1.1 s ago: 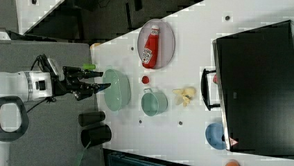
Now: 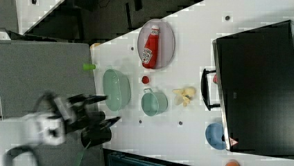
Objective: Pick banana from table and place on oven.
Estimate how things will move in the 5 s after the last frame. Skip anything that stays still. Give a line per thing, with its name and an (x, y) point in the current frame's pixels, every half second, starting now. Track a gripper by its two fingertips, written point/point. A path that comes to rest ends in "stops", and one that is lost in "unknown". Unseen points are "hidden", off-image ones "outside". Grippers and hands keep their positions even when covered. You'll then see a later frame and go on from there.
yellow plush peeled banana: (186, 95) (186, 95) (185, 95) (182, 94) (179, 93) (154, 94) (121, 94) (119, 88) (183, 86) (227, 94) (240, 96)
black two-finger robot gripper: (107, 97)/(121, 117) (138, 94)/(150, 112) (167, 91)/(177, 107) (171, 90)/(180, 102) (174, 90)/(182, 96) (152, 91)/(160, 97) (118, 91)/(128, 98) (114, 85)/(127, 93) (176, 83)/(191, 93) (221, 93)/(234, 102) (222, 91)/(237, 105)

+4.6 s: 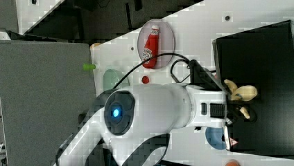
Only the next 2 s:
black two-finger robot gripper: (233, 95)/(246, 105) (218, 90)/(234, 105) (199, 84)/(216, 105) (127, 83)/(143, 104) (90, 83)/(105, 103)

